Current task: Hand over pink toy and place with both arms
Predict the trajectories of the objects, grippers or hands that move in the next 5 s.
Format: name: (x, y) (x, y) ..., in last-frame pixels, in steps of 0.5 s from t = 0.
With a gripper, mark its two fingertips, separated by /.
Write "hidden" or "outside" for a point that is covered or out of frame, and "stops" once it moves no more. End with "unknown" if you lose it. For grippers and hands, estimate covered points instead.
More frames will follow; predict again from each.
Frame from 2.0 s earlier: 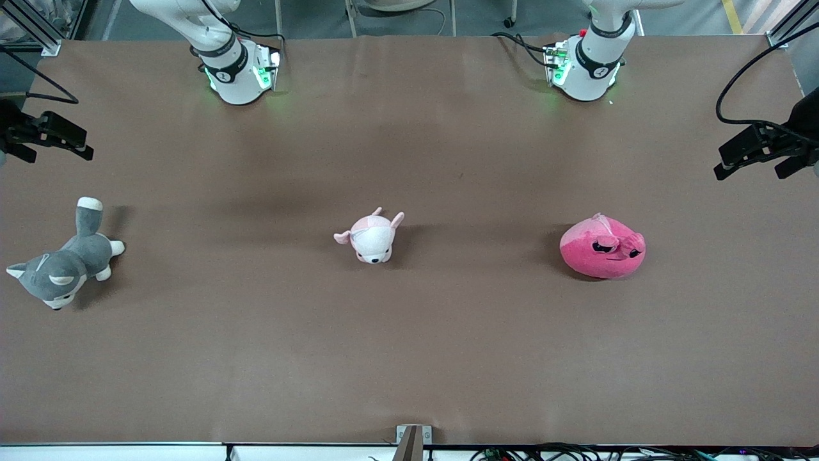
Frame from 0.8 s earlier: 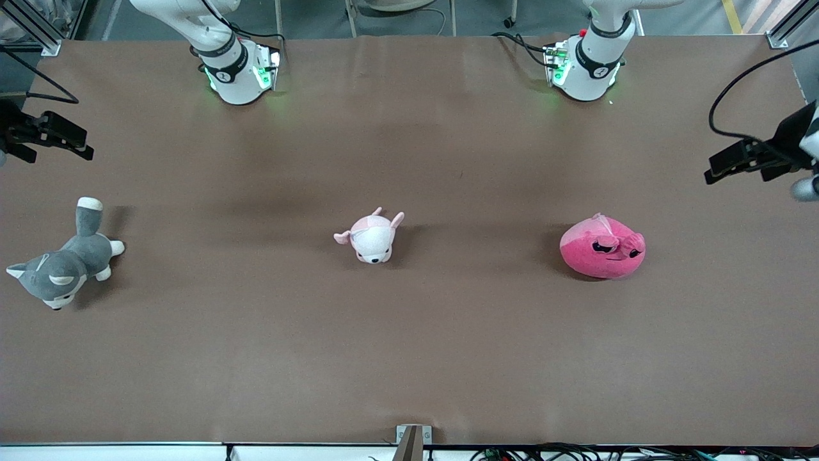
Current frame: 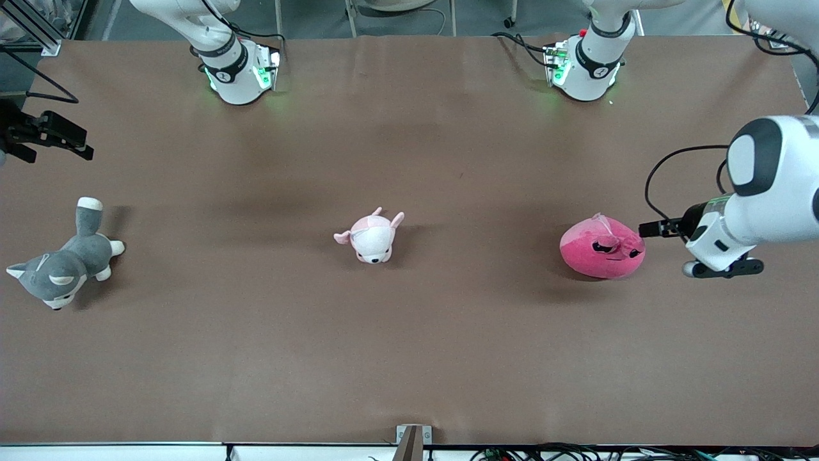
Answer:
round bright pink plush toy: (603, 247) (603, 247) (604, 247) (610, 256) (580, 229) (488, 179) (379, 149) (365, 152) (364, 154) stops
robot's left gripper: (642, 233)/(681, 229) (628, 240)/(662, 237) (623, 246)/(647, 243) (631, 247)/(636, 246) (606, 210)/(612, 209) (505, 150)/(510, 149) (385, 123)/(390, 123) (361, 129)/(366, 128) stops
robot's right gripper: (36, 158)/(89, 155) (35, 158)/(89, 155) (26, 161)/(80, 158) (54, 199)/(103, 198) (66, 220)/(112, 223) (169, 189)/(204, 214) (238, 151)/(262, 187) (282, 125)/(302, 165) (311, 120)/(328, 159) (327, 121)/(342, 152) (334, 135)/(337, 141)

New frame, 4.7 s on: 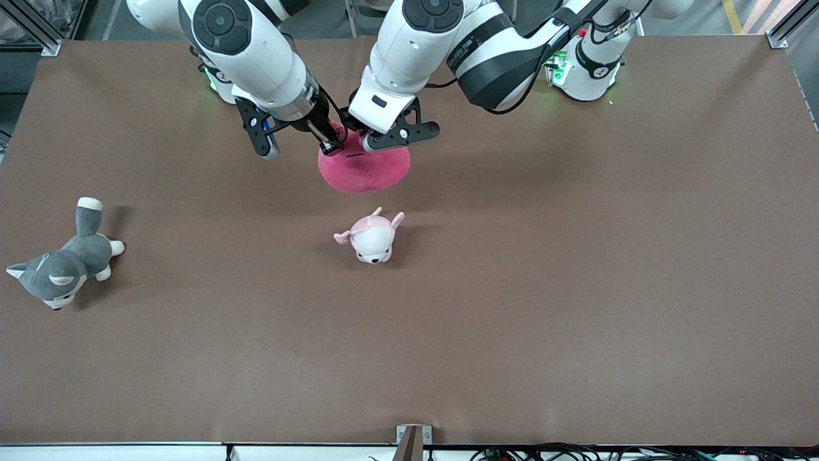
round bright pink plush toy: (363, 158) (361, 159) (347, 165) (293, 191) (258, 214) (233, 234) (229, 240) stops
robot's left gripper: (361, 131)/(366, 130) (361, 132)/(366, 131) (354, 133)/(371, 130) (381, 121)/(427, 112) (496, 110)/(548, 105) (654, 152)/(706, 150) (722, 160)/(773, 159) (733, 162)/(786, 162) (732, 171)/(785, 170) stops
robot's right gripper: (330, 127)/(340, 148) (334, 135)/(337, 140) (323, 143)/(326, 149) (255, 173)/(258, 178) (207, 211)/(209, 215) (199, 216)/(208, 227) (139, 233)/(174, 245) (72, 231)/(120, 230) (53, 223)/(103, 221) (43, 202)/(92, 202) (33, 171)/(83, 170)

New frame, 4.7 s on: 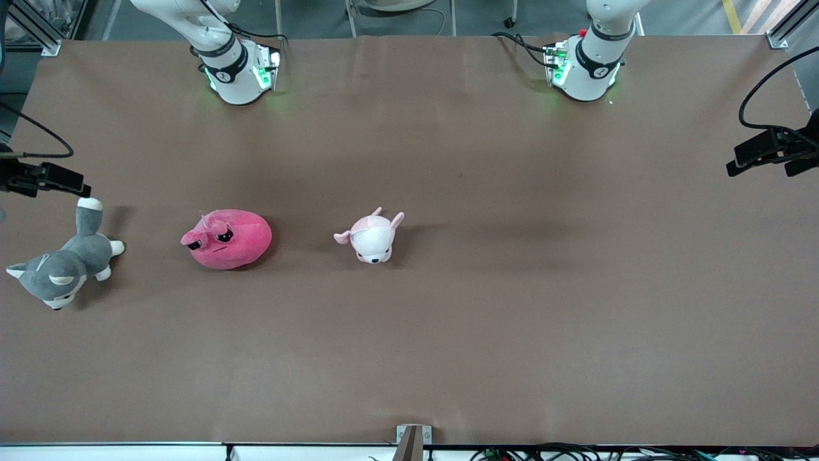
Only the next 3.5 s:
robot's left gripper: (731, 171)/(785, 171) (725, 172)/(780, 172) (725, 171)/(782, 170) (728, 168)/(787, 166) (729, 151)/(788, 148) stops
robot's right gripper: (37, 191)/(86, 192) (29, 162)/(80, 162) (24, 141)/(77, 140) stops

